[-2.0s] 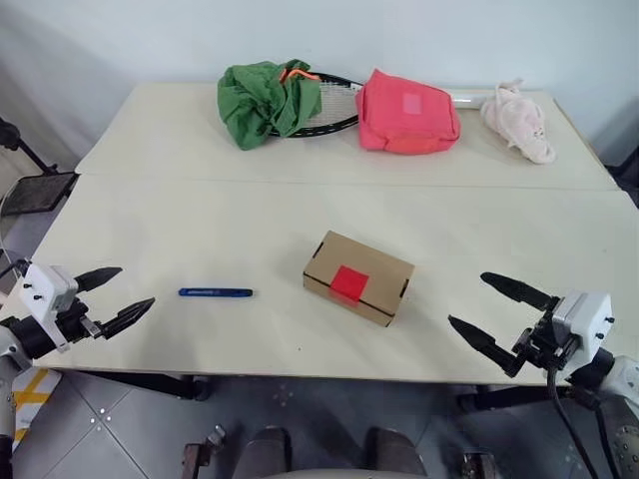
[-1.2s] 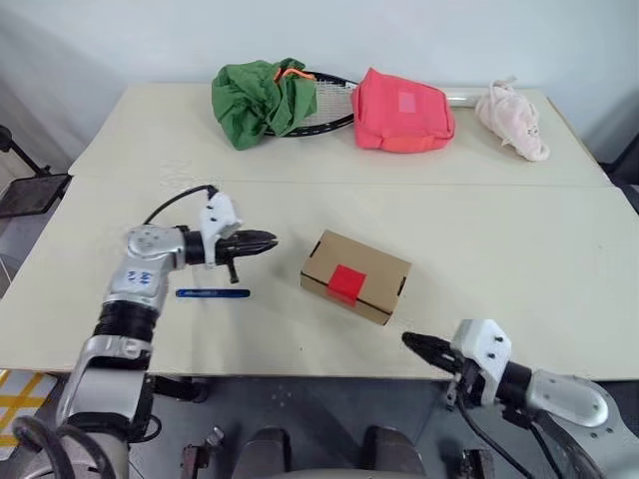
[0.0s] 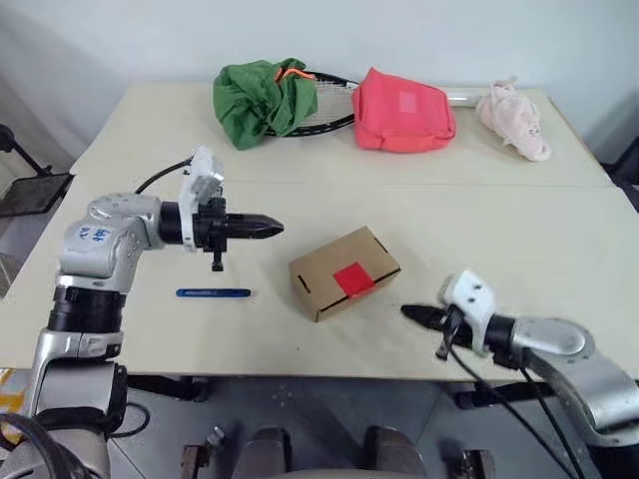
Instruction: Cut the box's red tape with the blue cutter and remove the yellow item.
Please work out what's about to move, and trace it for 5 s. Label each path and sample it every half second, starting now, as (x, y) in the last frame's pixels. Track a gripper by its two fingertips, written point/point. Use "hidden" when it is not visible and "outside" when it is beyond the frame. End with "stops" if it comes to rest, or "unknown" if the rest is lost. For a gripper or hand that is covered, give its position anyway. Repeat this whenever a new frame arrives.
cardboard box with red tape: (344, 273) (344, 273) (347, 274) (352, 275) (357, 275) (370, 276) stops
blue cutter: (214, 292) (214, 292) hidden hidden (209, 290) (216, 288) (216, 288) (216, 288) (217, 288) (241, 300) (298, 331)
left gripper: (284, 227)/(284, 229) (303, 270)/(303, 274) (316, 294)/(316, 297) (331, 305)/(331, 308) (346, 315)/(345, 318) (258, 257)/(262, 267) (126, 264)/(148, 298) (156, 266)/(170, 304) (207, 273)/(212, 304) (234, 292)/(235, 310) (289, 326)/(288, 338)
right gripper: (401, 307)/(401, 310) (376, 296)/(375, 299) (382, 276)/(381, 280) (392, 273)/(391, 277) (402, 269)/(401, 273) (439, 269)/(436, 279) (462, 269)/(455, 331) (462, 274)/(457, 348) (451, 284)/(448, 356) (458, 297)/(451, 368) (479, 320)/(462, 387)

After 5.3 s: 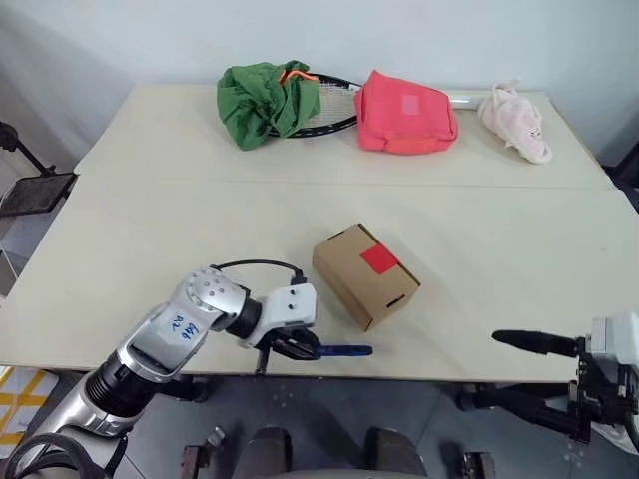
blue cutter: (332, 350) (356, 356) (372, 358) (373, 358) (373, 357) (373, 359) (372, 361) (390, 344) (412, 325) stops
left gripper: (321, 346)/(319, 355) (344, 352)/(342, 360) (359, 353)/(357, 361) (360, 353)/(358, 361) (360, 353)/(358, 361) (361, 355)/(359, 363) (361, 357)/(359, 365) (376, 335)/(372, 346) (395, 316)/(390, 327) stops
right gripper: (491, 334)/(469, 398) (442, 350)/(432, 380) (390, 357)/(391, 363) (388, 356)/(389, 362) (385, 355)/(386, 361) (382, 353)/(383, 359) (382, 350)/(383, 357) (430, 333)/(420, 356) (429, 312)/(409, 336) (413, 304)/(392, 319) (409, 305)/(387, 319)

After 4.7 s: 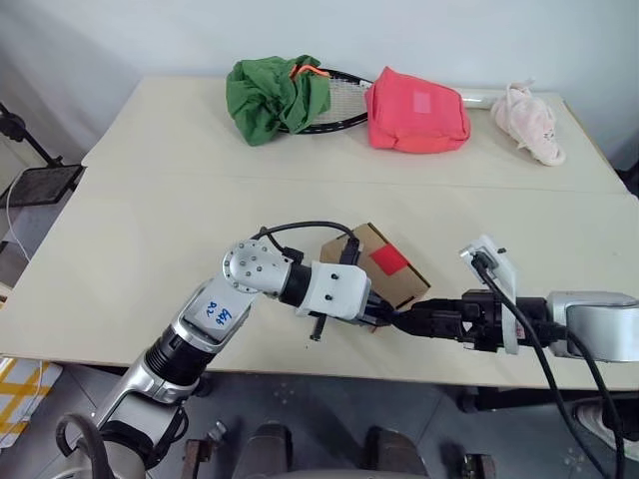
blue cutter: (413, 321) (409, 326) (408, 327) (409, 324) (409, 322) (409, 321) (429, 314) (544, 288) (482, 265) (413, 237) (409, 241)
left gripper: (395, 313)/(391, 323) (390, 316)/(386, 327) (388, 317)/(383, 328) (389, 315)/(384, 325) (389, 314)/(384, 324) (389, 314)/(384, 324) (336, 245)/(334, 303) (332, 249)/(332, 253) (350, 239)/(350, 243) (358, 247)/(357, 251) (357, 249)/(357, 252)
right gripper: (410, 306)/(390, 318) (407, 304)/(385, 319) (401, 309)/(382, 323) (402, 309)/(386, 322) (395, 311)/(383, 320) (388, 314)/(383, 320) (419, 309)/(417, 315) (543, 287)/(539, 293) (471, 258)/(467, 266) (404, 233)/(401, 238) (398, 236)/(395, 242)

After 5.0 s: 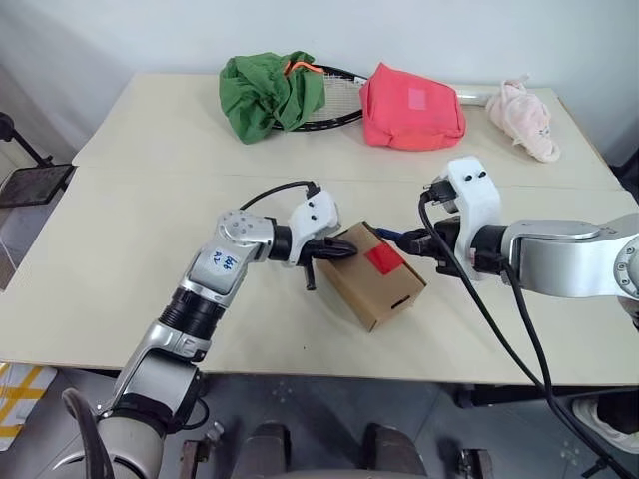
blue cutter: (409, 241) (409, 242) (408, 241) (414, 237) (411, 234) (407, 241) (408, 242) (408, 244) (415, 251) (429, 265) (447, 282)
right gripper: (398, 236)/(395, 242) (398, 237)/(395, 243) (398, 236)/(395, 242) (402, 232)/(399, 237) (400, 229)/(397, 235) (397, 236)/(394, 242) (398, 237)/(395, 243) (398, 239)/(395, 245) (405, 246)/(402, 252) (418, 259)/(415, 266) (435, 276)/(432, 283)

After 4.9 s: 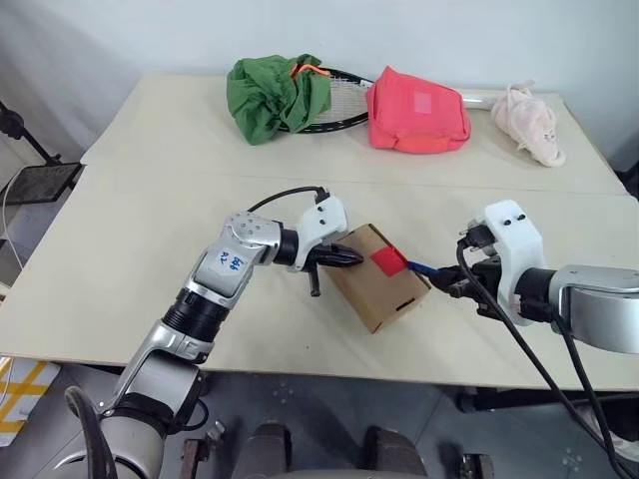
cardboard box with red tape: (375, 277) (377, 282) (377, 282) (373, 282) (367, 281) (363, 284) (358, 288) stops
blue cutter: (443, 277) (464, 299) (499, 287) (531, 292) (541, 295) (542, 295) (542, 295) (542, 295) hidden (542, 295) hidden
left gripper: (363, 257)/(362, 261) (365, 259)/(365, 263) (364, 259)/(364, 263) (359, 249)/(358, 253) (297, 270)/(297, 274) (293, 284)/(293, 287) (308, 286)/(308, 289) (319, 294)/(318, 297) (315, 269)/(313, 273) (346, 269)/(345, 273) (351, 271)/(350, 275)
right gripper: (431, 271)/(428, 278) (451, 293)/(447, 301) (492, 282)/(488, 289) (524, 284)/(520, 290) (541, 265)/(521, 282) (481, 270)/(466, 287) (429, 290)/(422, 300) (387, 305)/(386, 310) (436, 277)/(416, 291) (389, 274)/(386, 278) (392, 283)/(390, 286)

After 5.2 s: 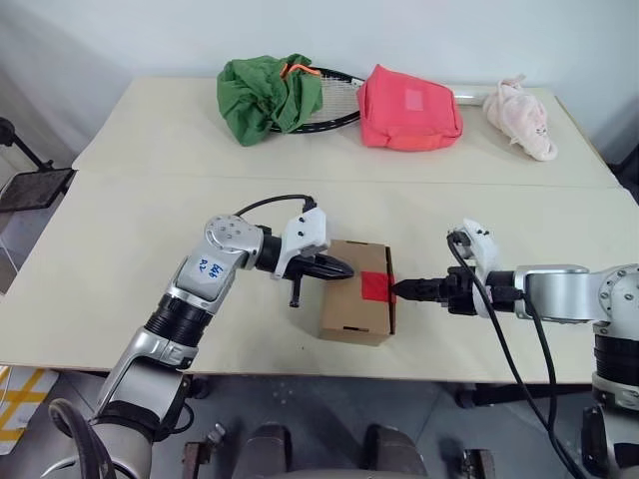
cardboard box with red tape: (357, 292) (356, 292) (360, 294) (364, 294) (361, 293) (360, 293) (358, 293) (367, 287) (381, 278) (383, 275) (385, 273)
left gripper: (353, 271)/(352, 275) (358, 276)/(357, 280) (368, 280)/(367, 284) (368, 280)/(367, 284) (363, 280)/(362, 284) (359, 280)/(358, 284) (359, 281)/(358, 285) (354, 275)/(353, 279) (345, 269)/(344, 273) (338, 281)/(337, 284) (332, 293)/(331, 296)
right gripper: (393, 286)/(391, 289) (386, 285)/(384, 289) (397, 292)/(395, 296) (415, 302)/(414, 306) (406, 287)/(405, 290) (388, 294)/(387, 297) (383, 301)/(382, 304) (393, 293)/(392, 296) (408, 277)/(407, 281) (410, 270)/(409, 274) (413, 263)/(412, 267)

